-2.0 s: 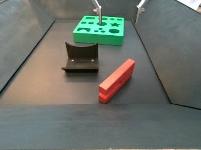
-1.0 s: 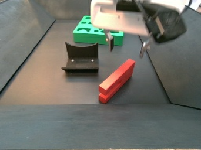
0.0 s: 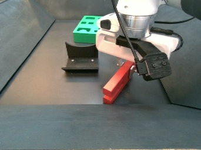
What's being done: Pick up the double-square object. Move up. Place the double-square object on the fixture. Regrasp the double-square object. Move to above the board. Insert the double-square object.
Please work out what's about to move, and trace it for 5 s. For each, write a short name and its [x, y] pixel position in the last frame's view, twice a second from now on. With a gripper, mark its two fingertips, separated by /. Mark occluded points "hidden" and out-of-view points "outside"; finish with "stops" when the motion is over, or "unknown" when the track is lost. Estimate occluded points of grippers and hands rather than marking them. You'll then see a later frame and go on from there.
red double-square object: [119, 81] [119, 76] [120, 72] [121, 65] [122, 51] [121, 34] [109, 18] [98, 12] [89, 17] [84, 21] [80, 27]
gripper: [120, 73]/[130, 77] [119, 72]/[129, 76] [120, 71]/[130, 75] [121, 60]/[132, 64] [123, 46]/[136, 50] [122, 27]/[136, 31] [105, 14]/[117, 16] [92, 9]/[103, 11] [82, 14]/[94, 15] [74, 14]/[86, 15] [74, 14]/[86, 14]

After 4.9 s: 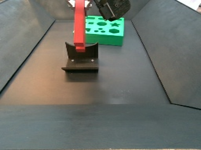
red double-square object: [80, 24] [82, 41] [82, 46] [81, 47] [81, 45] stops
gripper: [74, 14]/[86, 14] [76, 29]/[87, 28] [76, 35]/[87, 34] [75, 35]/[85, 34] [67, 30]/[91, 29] [63, 9]/[90, 9] outside outside outside outside outside

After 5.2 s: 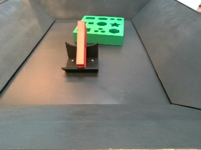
red double-square object: [82, 44] [82, 44] [82, 44] [82, 44] [82, 44] [80, 42] [73, 27] [66, 10] hidden hidden hidden
gripper: outside outside outside [68, 10]/[93, 8] [69, 28]/[93, 27] [77, 38]/[87, 37] [69, 22]/[80, 22] [62, 2]/[74, 1] outside outside outside

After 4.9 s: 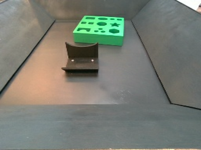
red double-square object: hidden hidden hidden hidden hidden [101, 0] [102, 0] [100, 0] [94, 0] [89, 1] [87, 4]

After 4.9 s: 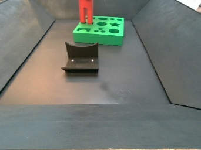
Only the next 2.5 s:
red double-square object: [86, 4] [89, 5] [89, 8] [88, 9] stops
gripper: outside outside [94, 1]/[92, 3] [92, 3]/[91, 5] [92, 4]/[91, 5] [91, 5]/[90, 6]

